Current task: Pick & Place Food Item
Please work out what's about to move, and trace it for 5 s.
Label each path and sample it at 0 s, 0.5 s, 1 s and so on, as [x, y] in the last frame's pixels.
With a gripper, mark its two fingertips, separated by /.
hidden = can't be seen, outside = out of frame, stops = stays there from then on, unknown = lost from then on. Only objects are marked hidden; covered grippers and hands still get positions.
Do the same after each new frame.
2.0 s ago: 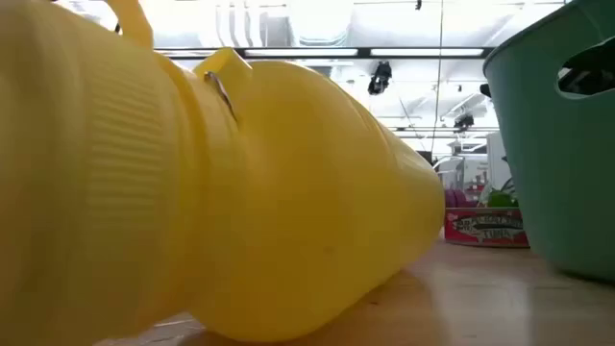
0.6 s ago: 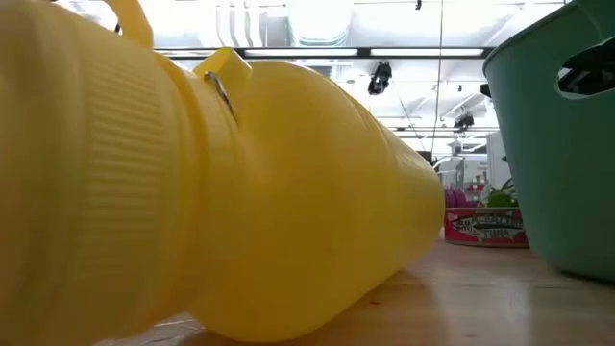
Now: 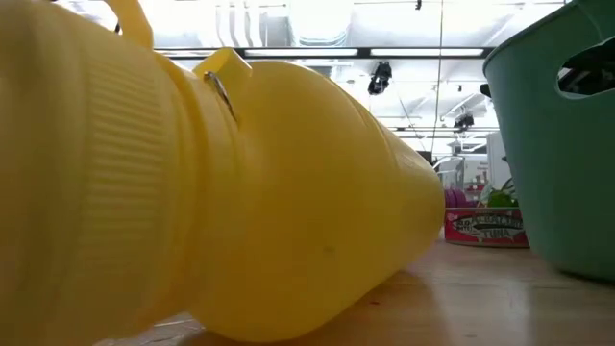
robot's right gripper: [513, 48]/[482, 86] [513, 47]/[482, 86] [513, 24]/[482, 70] [503, 12]/[477, 51] [475, 34]/[463, 58] [471, 87]/[460, 96] [481, 151]/[463, 147] [470, 176]/[450, 166] [464, 207]/[445, 191] [452, 214]/[435, 197] [436, 218]/[426, 202]

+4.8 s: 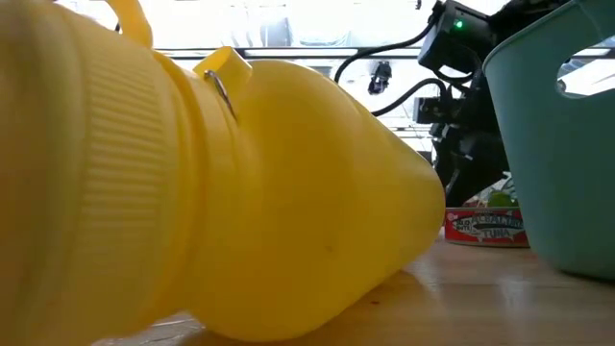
purple water bottle: hidden hidden hidden hidden hidden [407, 183] [409, 153] [411, 110] [415, 91] [422, 85] [428, 80]
robot's right gripper: [444, 212]/[432, 197] [434, 228]/[425, 210] [433, 227]/[425, 210] [432, 224]/[426, 213] [430, 220]/[425, 210] [428, 204]/[423, 196] [449, 157]/[441, 154] [460, 103]/[450, 104] [514, 78]/[501, 83] [540, 84]/[525, 91] [498, 72]/[488, 74]

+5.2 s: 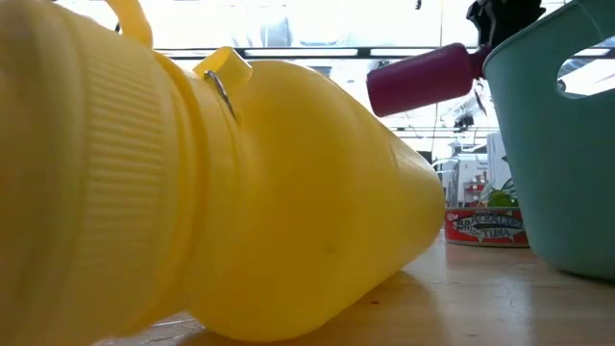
purple water bottle: [430, 78] [419, 52] [421, 32] [448, 30] [482, 64] [512, 104] [529, 126] [503, 109] [477, 93] [465, 108] [453, 126]
robot's right gripper: [486, 68]/[478, 70] [466, 54]/[461, 52] [473, 39]/[461, 36] [513, 30]/[494, 32] [560, 49]/[534, 54] outside/[587, 84] outside/[598, 91] [505, 61]/[489, 48] [516, 74]/[492, 57] [533, 94]/[503, 81] [511, 104]/[484, 97]

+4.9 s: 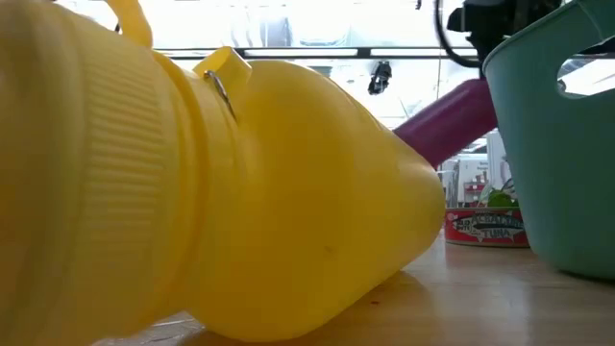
purple water bottle: [452, 125] [457, 129] [478, 127] [519, 156] [497, 139] [459, 108] [420, 77] [425, 106] [446, 116] [451, 133] [455, 138]
robot's right gripper: [513, 104]/[486, 95] [521, 108]/[493, 103] [557, 96]/[527, 95] outside/[595, 119] [585, 98]/[562, 100] [511, 79]/[515, 86] [438, 70]/[452, 81] [450, 97]/[462, 105] [477, 96]/[491, 105] [484, 113]/[497, 121] [486, 114]/[496, 120]

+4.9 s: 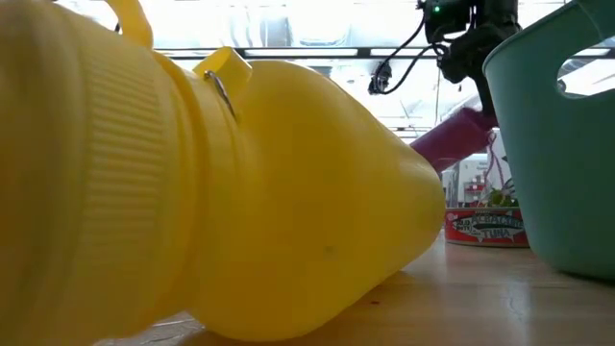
purple water bottle: [455, 138] [453, 139] [450, 139] [445, 140] [433, 145] [421, 149] [395, 159] [387, 164] [384, 164] [380, 164] [377, 163]
robot's right gripper: [488, 115]/[499, 122] [494, 125]/[500, 129] [485, 122]/[489, 124] [487, 123]/[491, 125] [481, 121]/[485, 123] [452, 136]/[456, 138] [417, 147]/[421, 148] [407, 154]/[411, 156] [397, 155]/[402, 157] [394, 155]/[399, 157] [388, 151]/[393, 153]

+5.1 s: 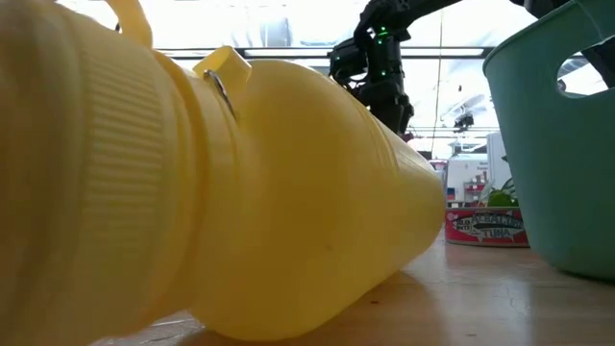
purple water bottle: [378, 162] [388, 161] [392, 164] [410, 170] [419, 172] [427, 173] stops
robot's right gripper: [390, 150]/[396, 152] [405, 148]/[410, 150] [410, 153]/[415, 154] [427, 157]/[431, 158] [449, 160]/[453, 160] [449, 160]/[454, 161] [449, 160]/[454, 161] [449, 160]/[455, 161] [448, 158]/[454, 159] [447, 149]/[453, 150] [427, 117]/[437, 120]

